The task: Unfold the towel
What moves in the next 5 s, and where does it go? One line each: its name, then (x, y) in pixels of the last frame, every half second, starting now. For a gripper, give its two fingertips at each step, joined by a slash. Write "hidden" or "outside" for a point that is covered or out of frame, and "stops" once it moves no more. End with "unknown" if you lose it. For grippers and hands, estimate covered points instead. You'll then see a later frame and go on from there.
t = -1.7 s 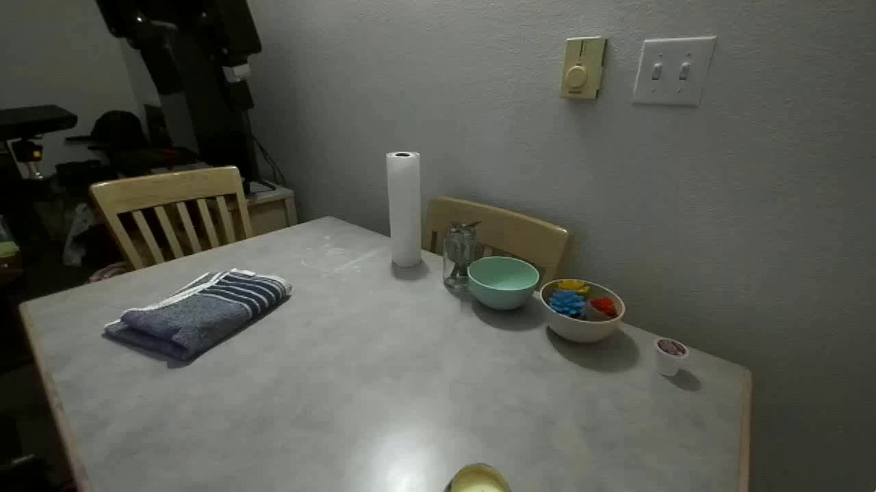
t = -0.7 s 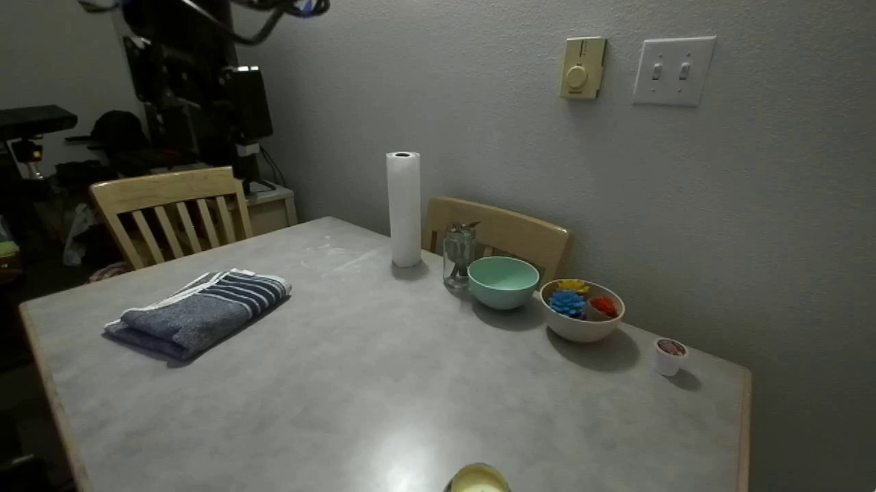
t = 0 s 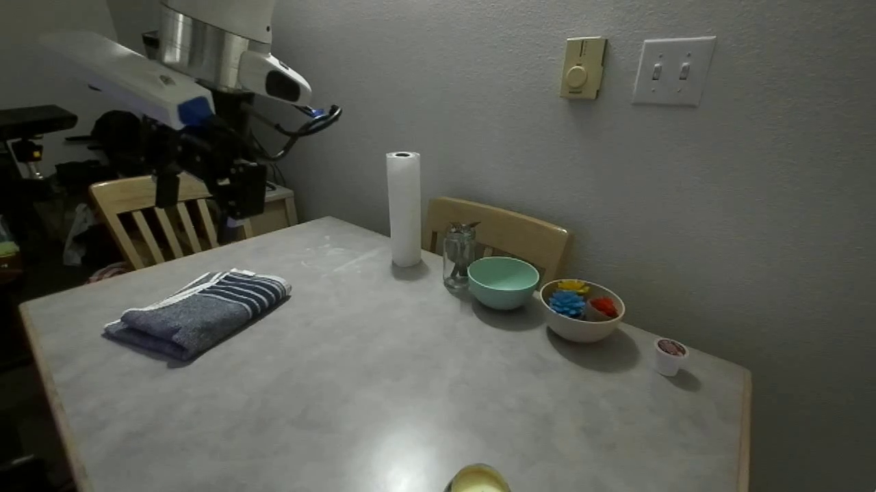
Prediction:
gripper: (228, 240)/(171, 208) (199, 254)/(139, 229) (188, 272)/(127, 250) (175, 276)/(121, 255) (161, 292)/(110, 275) (164, 290)/(116, 274) (173, 285)/(128, 271) (172, 286)/(127, 273) (188, 286)/(142, 276) (202, 280)/(156, 270) (186, 279)/(144, 270)

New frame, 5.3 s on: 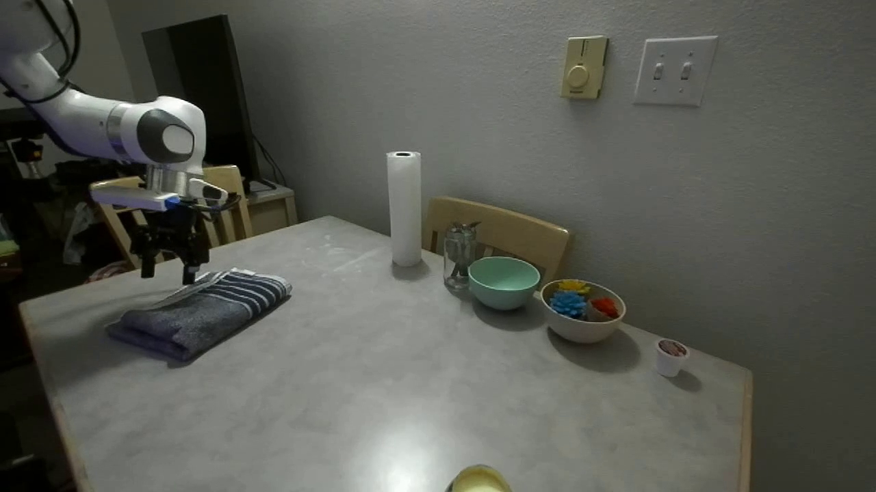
blue towel with white stripes: (203, 312) (203, 312) (203, 312) (203, 312) (203, 312) (202, 314) (201, 317) (208, 327) stops
gripper: (189, 282)/(151, 276) (224, 263)/(188, 261) (226, 277)/(194, 271) (229, 280)/(198, 274) (235, 280)/(208, 274) (238, 289)/(213, 284) (239, 288)/(215, 286) (260, 292)/(239, 291) (254, 294)/(236, 292) (239, 292)/(228, 289) (231, 306)/(224, 303)

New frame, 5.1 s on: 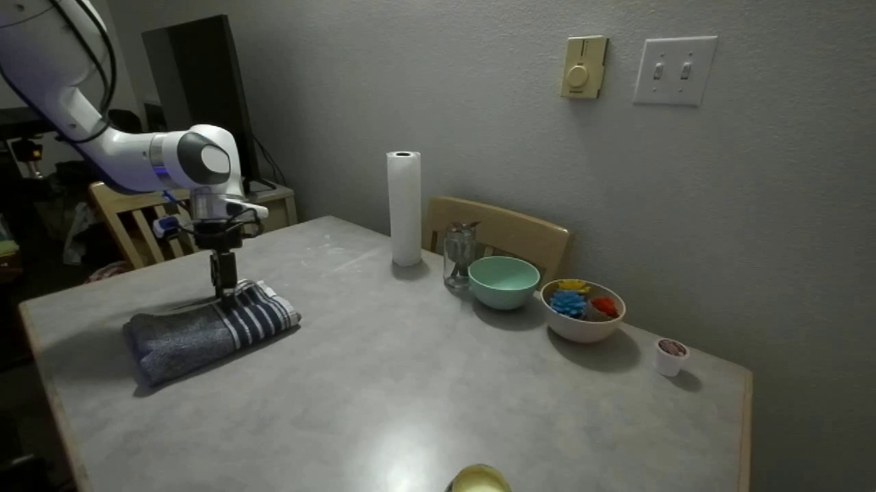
gripper: (231, 307)/(224, 303) (228, 300)/(219, 297) (218, 302)/(209, 299) (207, 308)/(198, 305) (208, 309)/(198, 306) (218, 304)/(202, 302) (229, 304)/(209, 301) (245, 301)/(225, 296) (257, 292)/(242, 283) (266, 288)/(256, 277) (257, 295)/(252, 283)

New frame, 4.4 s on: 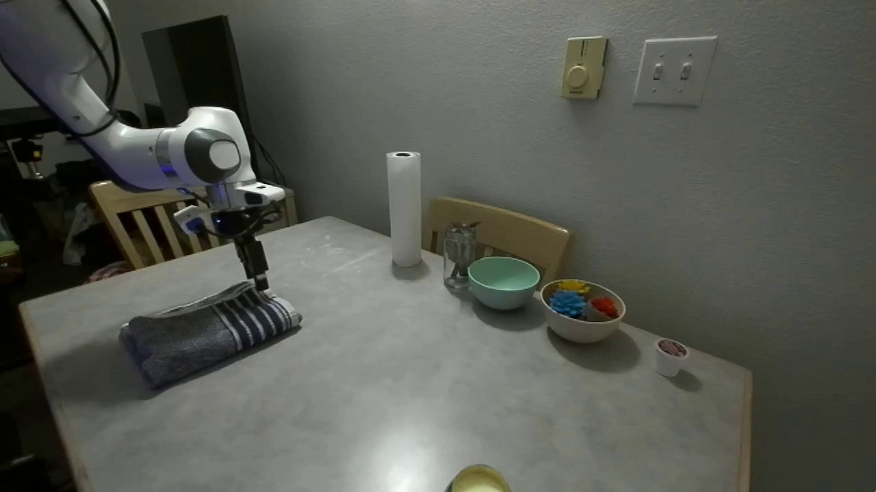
blue towel with white stripes: (207, 332) (207, 332) (207, 332) (207, 332) (207, 332) (207, 330) (209, 327) (212, 320) (212, 315) (216, 319) (219, 324)
gripper: (264, 287)/(253, 276) (260, 294)/(254, 282) (248, 298)/(245, 289) (248, 301)/(246, 293) (248, 302)/(246, 296) (244, 303)/(243, 301) (242, 295)/(242, 295) (239, 285)/(238, 284) (223, 270)/(221, 270) (240, 273)/(238, 274) (259, 274)/(257, 275)

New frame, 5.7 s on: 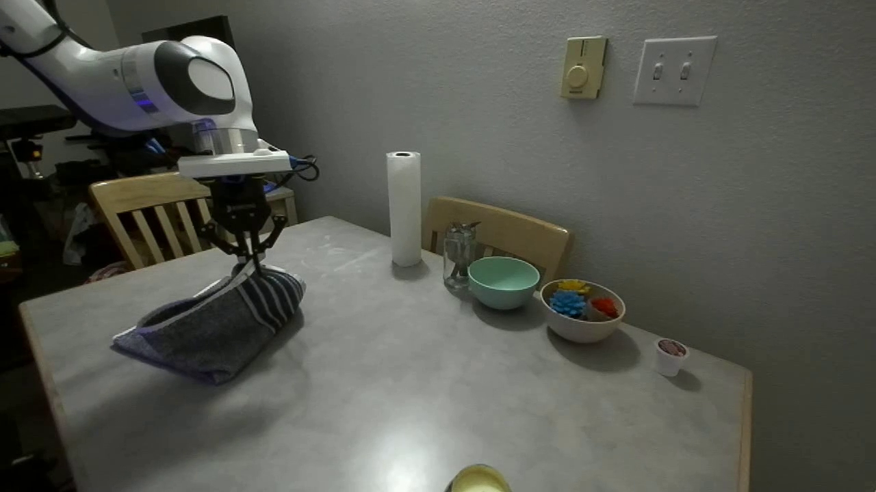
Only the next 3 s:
blue towel with white stripes: (219, 325) (222, 327) (236, 333) (260, 350) (269, 357) stops
gripper: (259, 274)/(257, 275) (271, 275)/(268, 275) (304, 279)/(302, 280) (330, 284)/(318, 289) (371, 271)/(331, 291) (364, 238)/(312, 264) (358, 187)/(305, 215)

